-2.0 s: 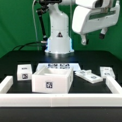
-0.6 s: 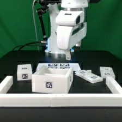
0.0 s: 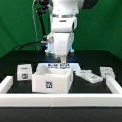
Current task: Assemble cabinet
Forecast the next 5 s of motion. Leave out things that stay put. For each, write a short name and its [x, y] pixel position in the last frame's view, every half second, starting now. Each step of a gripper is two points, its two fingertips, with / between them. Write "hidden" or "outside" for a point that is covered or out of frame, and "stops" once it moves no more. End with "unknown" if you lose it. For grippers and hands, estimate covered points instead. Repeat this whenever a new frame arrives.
white cabinet body: [53, 80] [53, 80] [53, 80] [53, 80] [52, 79] [52, 79] [58, 81] [62, 82] [69, 83] [87, 85] [94, 86]
gripper: [64, 64]/[67, 56] [61, 70]/[64, 61] [61, 77]/[65, 67] [62, 77]/[64, 70] [63, 74]/[63, 73] [63, 74]/[63, 73] [67, 74]/[67, 73] [73, 76]/[73, 75] [77, 77]/[77, 76] [91, 79]/[91, 78] [99, 80]/[99, 79]

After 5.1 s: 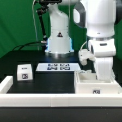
white cabinet door: [107, 72] [107, 72] [107, 72] [107, 72] [107, 72] [107, 72] [107, 72] [107, 72] [106, 71] [103, 68] [99, 66]
gripper: [99, 80]/[99, 79] [97, 76]/[95, 70] [95, 66]/[95, 59] [105, 70]/[105, 62] [103, 70]/[104, 63] [107, 69]/[107, 63] [108, 73]/[108, 66] [107, 72]/[108, 69] [108, 71]/[108, 70] [104, 66]/[104, 65] [99, 64]/[99, 63]

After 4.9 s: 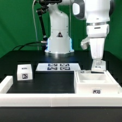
white cabinet door: [99, 66] [99, 66] [98, 66] [98, 66] [98, 67] [98, 67] [99, 69] [99, 69] [99, 72] [99, 73] [100, 75]
gripper: [99, 64]/[99, 63] [99, 64]/[99, 63] [97, 64]/[97, 63] [98, 64]/[98, 63] [98, 64]/[98, 64] [98, 65]/[98, 64] [99, 67]/[99, 66] [98, 67]/[98, 66] [99, 70]/[99, 69] [99, 71]/[99, 70] [100, 73]/[100, 73]

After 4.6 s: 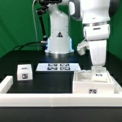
white cabinet door: [99, 73] [100, 75] [101, 77] stops
gripper: [99, 71]/[99, 70] [100, 74]/[100, 73] [101, 76]/[101, 75] [101, 75]/[101, 74] [99, 68]/[98, 63] [91, 60]/[91, 55] [88, 61]/[84, 57] [92, 62]/[83, 59] [93, 62]/[82, 60] [97, 66]/[85, 63] [98, 68]/[86, 65]

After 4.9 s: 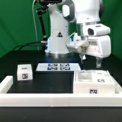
white cabinet door: [89, 76] [89, 76] [89, 76] [88, 76] [88, 76] [87, 75] [85, 69] [84, 67] [82, 66] [81, 66] [79, 67]
gripper: [97, 67]/[85, 64] [97, 71]/[85, 67] [95, 74]/[84, 69] [94, 76]/[83, 71] [91, 75]/[85, 72] [88, 73]/[87, 73] [86, 68]/[86, 67] [85, 62]/[84, 62] [82, 62]/[81, 61] [82, 63]/[82, 62] [80, 65]/[80, 64]

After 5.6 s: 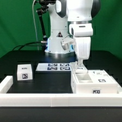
white cabinet body: [93, 86] [93, 86] [93, 86] [93, 86] [93, 86] [93, 86] [95, 86] stops
white cabinet door: [100, 77] [100, 77] [100, 77] [100, 77] [100, 77] [100, 77] [102, 77] stops
white cabinet door: [79, 67] [79, 67] [78, 67] [78, 67] [78, 67] [80, 67] [82, 67] [82, 68] [82, 69] [82, 69] [82, 70]
gripper: [80, 65]/[80, 65] [80, 65]/[79, 64] [79, 65]/[79, 65] [80, 65]/[79, 64] [79, 65]/[79, 64] [81, 64]/[80, 64] [82, 65]/[82, 64] [82, 66]/[81, 65] [83, 66]/[83, 66] [83, 67]/[83, 66] [83, 67]/[83, 67]

